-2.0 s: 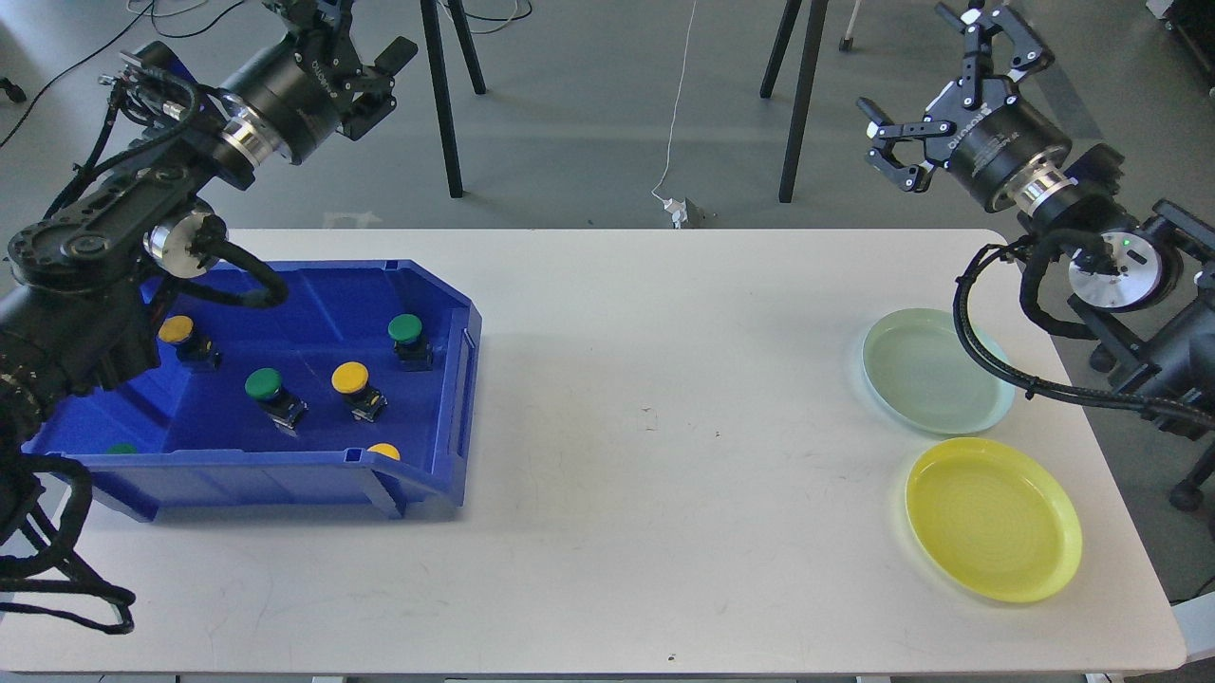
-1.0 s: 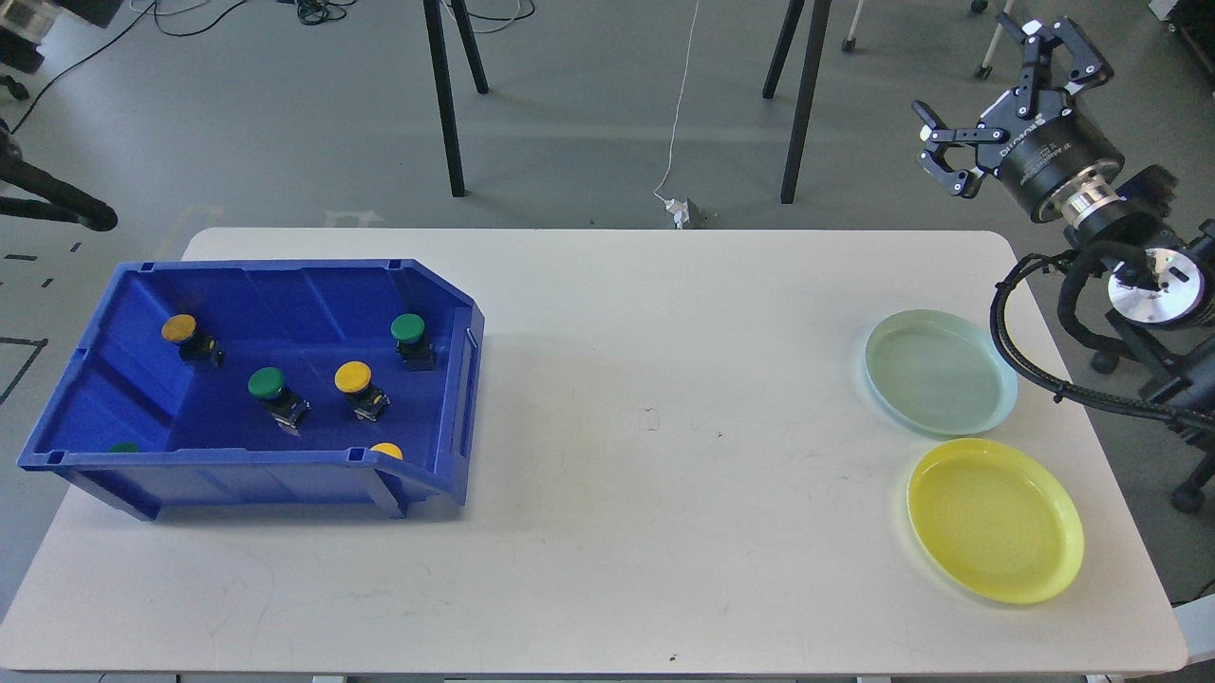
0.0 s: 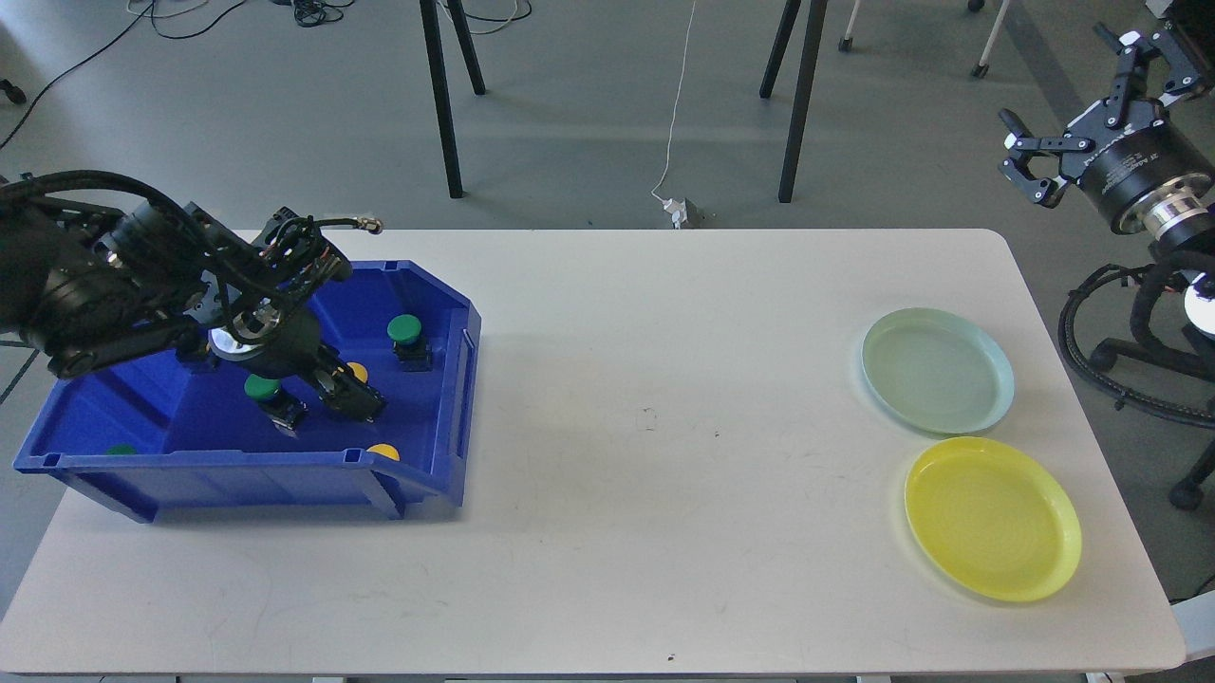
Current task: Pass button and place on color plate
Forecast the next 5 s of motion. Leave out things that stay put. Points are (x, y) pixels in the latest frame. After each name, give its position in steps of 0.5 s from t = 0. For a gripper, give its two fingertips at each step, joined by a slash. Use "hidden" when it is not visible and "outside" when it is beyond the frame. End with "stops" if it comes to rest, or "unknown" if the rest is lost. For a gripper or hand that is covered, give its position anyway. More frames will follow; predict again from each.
yellow push button: (359, 391) (359, 391) (359, 391) (359, 391) (370, 325) (617, 130) (655, 164) (664, 171) (664, 174) (673, 176) (918, 354)
robot's left gripper: (366, 403)/(318, 357) (354, 391)/(303, 351) (361, 394)/(310, 357) (350, 377)/(349, 376) (341, 308)/(340, 307) (611, 133)/(610, 135) (638, 164)/(638, 168) (642, 165)/(641, 169) (642, 165)/(641, 170) (648, 133)/(633, 196) (524, 154)/(500, 199)
robot's right gripper: (1096, 29)/(1008, 107) (1084, 36)/(998, 114) (1085, 50)/(1000, 126) (1079, 73)/(997, 146) (1097, 83)/(1011, 154) (934, 60)/(874, 141) (808, 109)/(766, 188) (714, 122)/(687, 200) (673, 154)/(669, 169) (684, 158)/(684, 159) (909, 304)/(909, 304)

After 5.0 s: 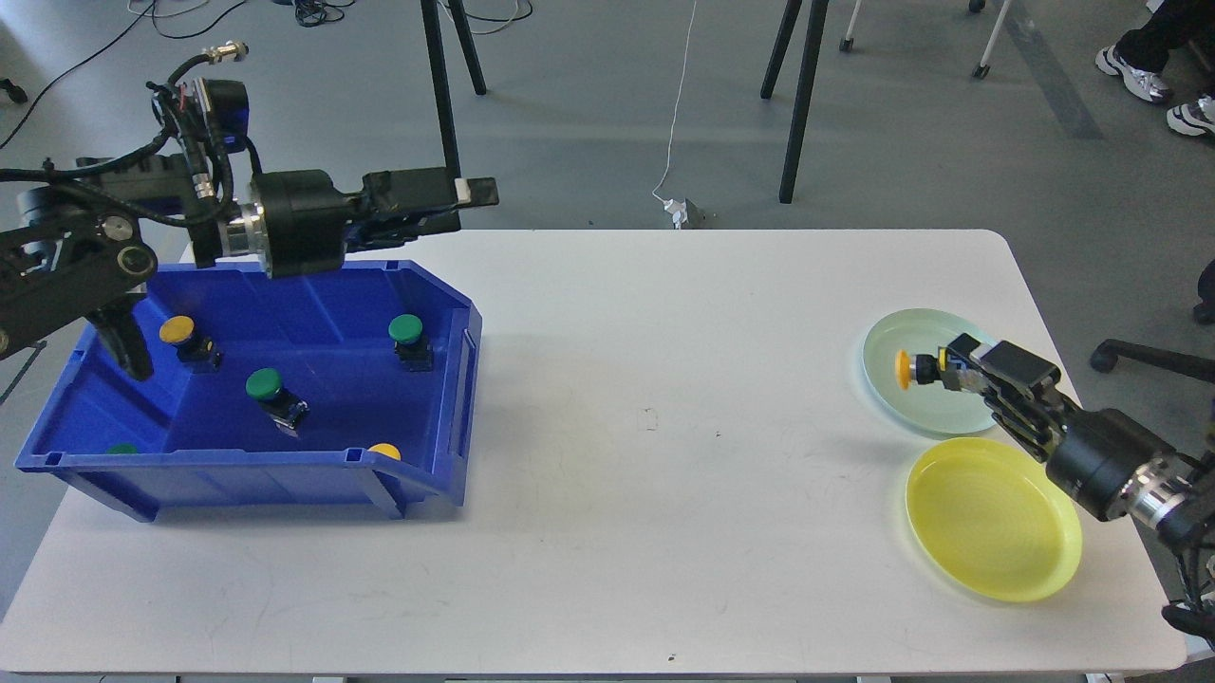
yellow push button: (940, 370) (984, 491) (996, 534) (989, 552) stops
green push button: (275, 398) (275, 398) (275, 398) (275, 399) (278, 399) (298, 374) stops
robot's left gripper: (499, 177)/(469, 213) (314, 354)/(259, 321) (300, 398)/(244, 366) (290, 395)/(232, 366) (261, 404)/(252, 400) (282, 353)/(281, 353) (301, 343)/(248, 327) (334, 366)/(272, 346) (337, 362)/(273, 342) (322, 371)/(256, 353) (317, 394)/(252, 375)
robot's right gripper: (934, 330)/(934, 330) (1028, 510)/(1031, 513) (1005, 499)/(1047, 534) (995, 505)/(1036, 540) (998, 505)/(1039, 540) (1010, 460)/(1048, 496) (1033, 391)/(1067, 429) (1030, 414)/(1065, 452) (1026, 425)/(1060, 463) (1079, 304)/(1075, 363) (1089, 167)/(1006, 242)

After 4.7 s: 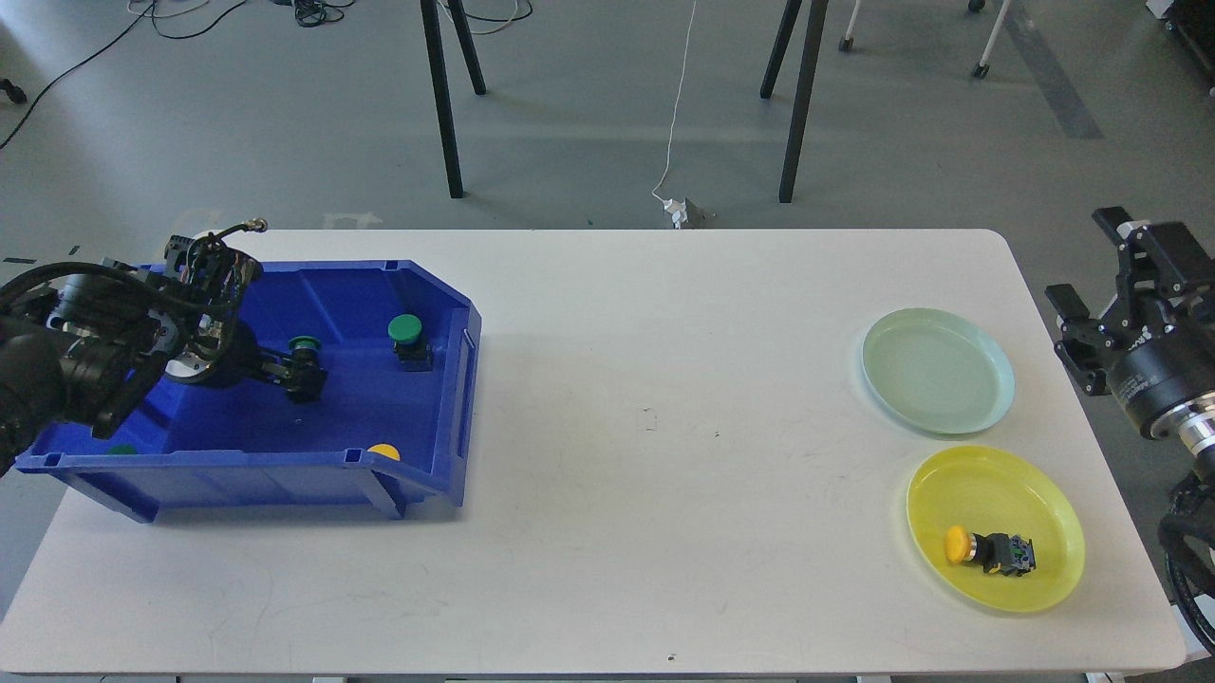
green push button: (304, 370) (304, 370) (304, 370) (305, 370) (312, 371) (321, 372) (324, 372) (329, 371) (324, 362) (284, 361) (308, 278)
robot's left gripper: (310, 381)/(243, 362) (321, 393)/(255, 375) (324, 387)/(258, 371) (334, 390)/(268, 374) (342, 392)/(287, 378) (340, 400)/(285, 386) (339, 399)/(293, 387) (322, 394)/(307, 390) (311, 389)/(305, 388) (264, 385)/(260, 383) (280, 370)/(276, 368)
robot's right gripper: (1103, 214)/(1056, 285) (1082, 174)/(999, 248) (1080, 201)/(1000, 273) (1077, 218)/(999, 289) (1076, 229)/(1000, 300) (1073, 240)/(998, 310) (1073, 248)/(998, 318) stops

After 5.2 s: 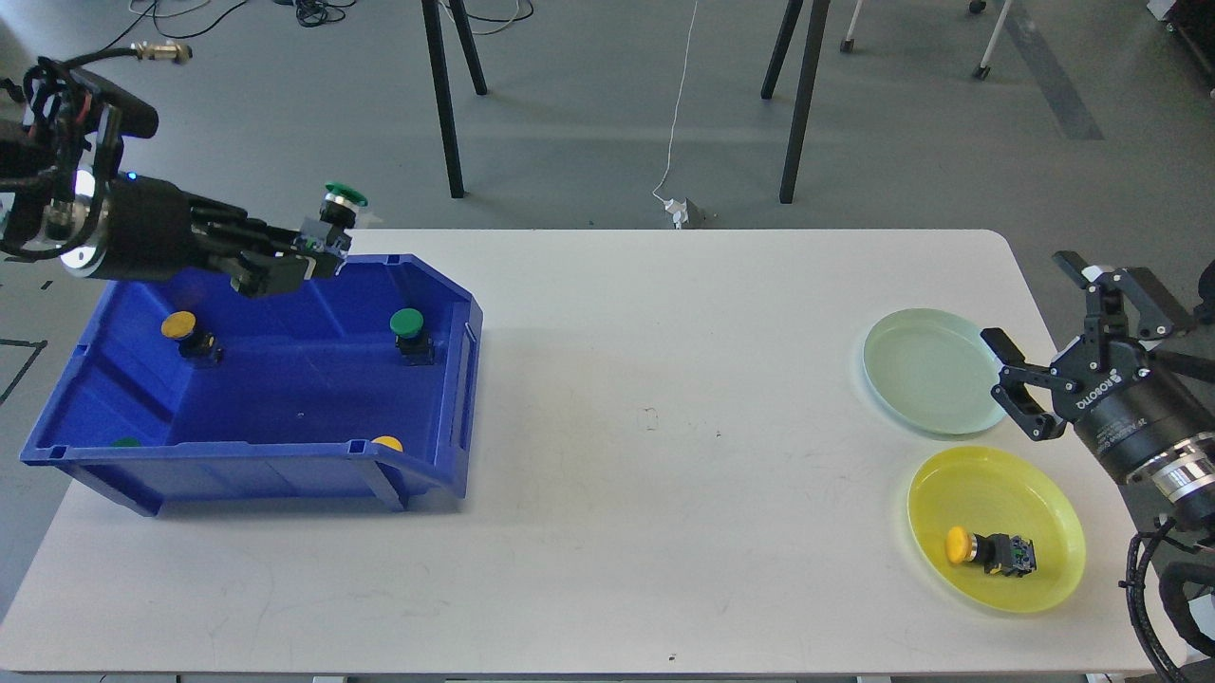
green push button: (330, 226) (548, 152) (583, 174) (600, 184) (601, 188) (606, 194) (613, 194) (736, 176) (912, 267) (987, 360) (957, 382)
robot's left gripper: (298, 272)/(295, 270) (546, 198)/(542, 195) (572, 207)/(568, 205) (574, 215)/(570, 213) (573, 214)/(569, 212) (575, 215)/(570, 211) (604, 235)/(562, 208) (605, 232)/(563, 205) (603, 229)/(560, 205) (594, 227)/(551, 207) (589, 219)/(544, 205)
robot's right gripper: (1063, 258)/(993, 328) (884, 127)/(842, 208) (726, 101)/(706, 178) (623, 116)/(623, 182) (585, 142)/(589, 189) (583, 158)/(584, 163) (577, 159)/(577, 159) (662, 133)/(662, 134) (990, 207)/(990, 208) (1006, 317)/(1005, 329) (993, 301)/(991, 356)

